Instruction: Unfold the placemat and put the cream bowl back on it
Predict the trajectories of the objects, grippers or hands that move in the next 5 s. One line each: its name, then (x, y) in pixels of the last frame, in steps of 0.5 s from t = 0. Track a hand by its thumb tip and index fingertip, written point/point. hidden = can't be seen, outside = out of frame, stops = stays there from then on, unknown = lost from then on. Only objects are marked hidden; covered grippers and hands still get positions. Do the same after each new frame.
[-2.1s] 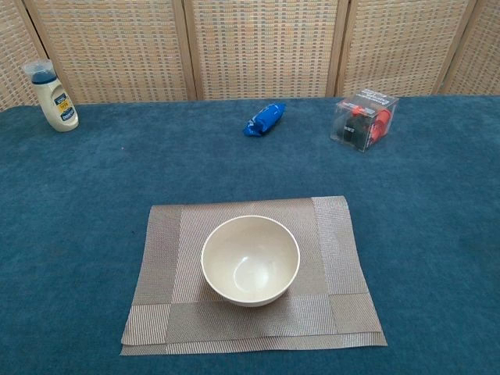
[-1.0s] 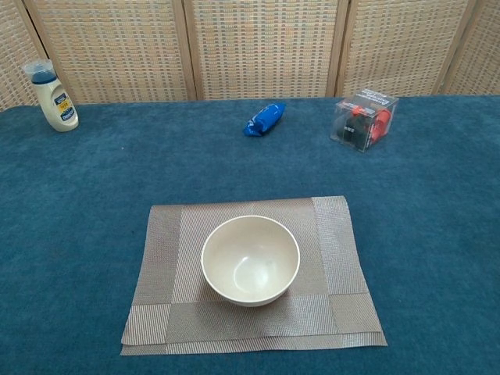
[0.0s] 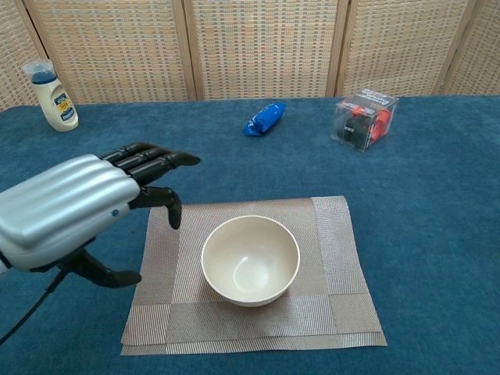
cream bowl: (250, 261) (250, 261) (250, 261) (220, 261) (128, 206) (20, 189) (0, 212) (0, 221) stops
left robot hand: (139, 277)/(175, 227) (182, 284)/(203, 253) (211, 287)/(215, 277) (180, 274)/(184, 264) (95, 235)/(100, 225) (0, 215)/(0, 205) outside outside outside outside (86, 273)/(106, 246)

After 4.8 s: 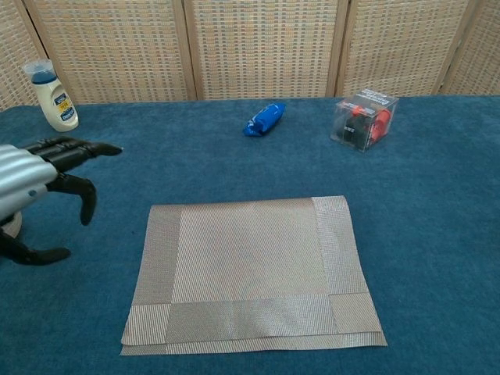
beige woven placemat: (252, 275) (252, 275) (252, 275) (252, 275) (252, 275) (253, 274) (253, 274) (253, 274) (252, 274) (247, 266) (247, 220)
left robot hand: (68, 252)/(85, 223) (114, 305)/(138, 280) (109, 329)/(139, 302) (116, 340)/(146, 313) (120, 345)/(148, 319) (135, 340)/(158, 321) (140, 333)/(155, 323) (137, 328)/(142, 325) (141, 294)/(145, 291) (148, 159)/(150, 155) (147, 91)/(152, 83)

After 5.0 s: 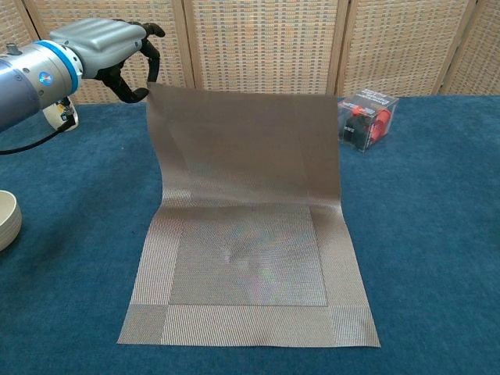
beige woven placemat: (247, 220) (250, 228) (250, 235) (250, 238) (250, 238) (250, 238) (250, 238) (249, 236) (247, 233) stops
left robot hand: (147, 91)/(152, 83) (130, 124)/(155, 50) (49, 160)/(78, 67) outside outside outside outside outside outside outside outside
right robot hand: outside outside outside outside (487, 291)/(439, 186) (422, 337)/(370, 228) (375, 364)/(325, 255) (355, 347)/(317, 253) (345, 318)/(315, 245) (343, 305)/(323, 263) (342, 294)/(335, 282)

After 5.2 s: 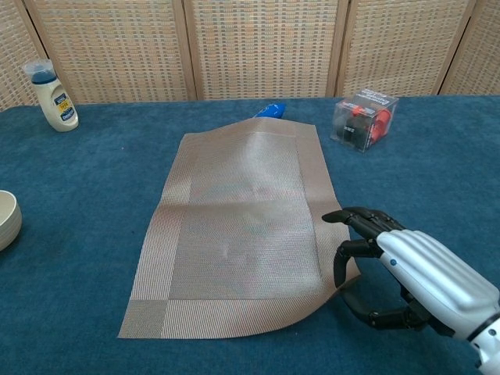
beige woven placemat: (245, 232) (251, 229) (295, 240) (361, 235) (377, 219) (370, 230) stops
blue snack packet: (265, 120) (265, 118) (267, 119) (271, 121) (277, 124) (272, 121) (267, 119) stops
left robot hand: outside outside outside outside outside outside outside (16, 186)/(53, 83) (70, 186)/(109, 96) (159, 185)/(203, 118) (179, 199)/(223, 139)
right robot hand: (342, 290)/(339, 286) (363, 281)/(358, 278) (441, 247)/(434, 244) (498, 170)/(498, 166) (498, 137)/(496, 131) (498, 148)/(484, 63) outside outside outside outside outside

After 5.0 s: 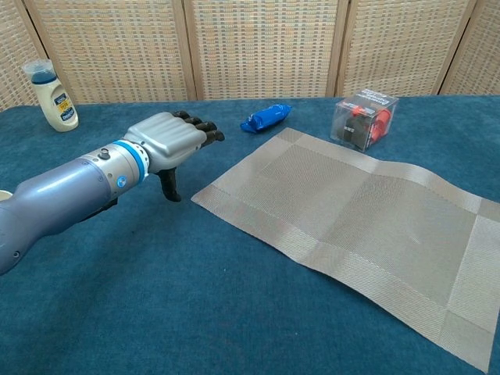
beige woven placemat: (370, 231) (370, 231) (371, 231) (372, 230) (371, 230) (353, 231) (318, 239) (303, 257) (301, 267) (300, 270) (302, 273)
left robot hand: (179, 199)/(223, 139) (189, 205)/(233, 149) (201, 198)/(240, 157) (215, 185)/(236, 165) (211, 182)/(218, 174) (191, 186)/(198, 177) (150, 209)/(159, 200) (136, 264)/(147, 255) (134, 297)/(147, 287) (129, 310)/(145, 299) (137, 322)/(228, 248)

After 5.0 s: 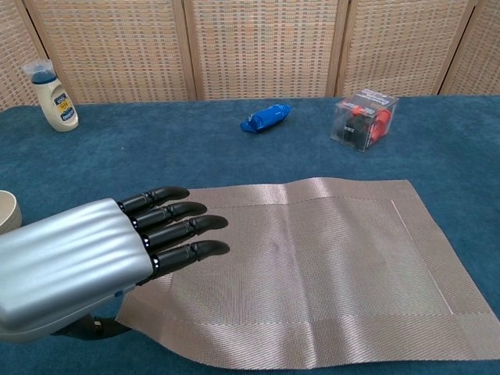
cream bowl: (0, 223) (0, 223) (0, 223) (0, 223) (0, 223) (0, 214) (17, 192) (71, 170) (224, 176) (296, 206) (295, 221)
left robot hand: (137, 322)/(228, 248) (55, 274)/(134, 177) outside outside outside outside outside (47, 206)/(49, 200) (192, 206)/(196, 201) (258, 230)/(267, 222) (252, 246)/(281, 217)

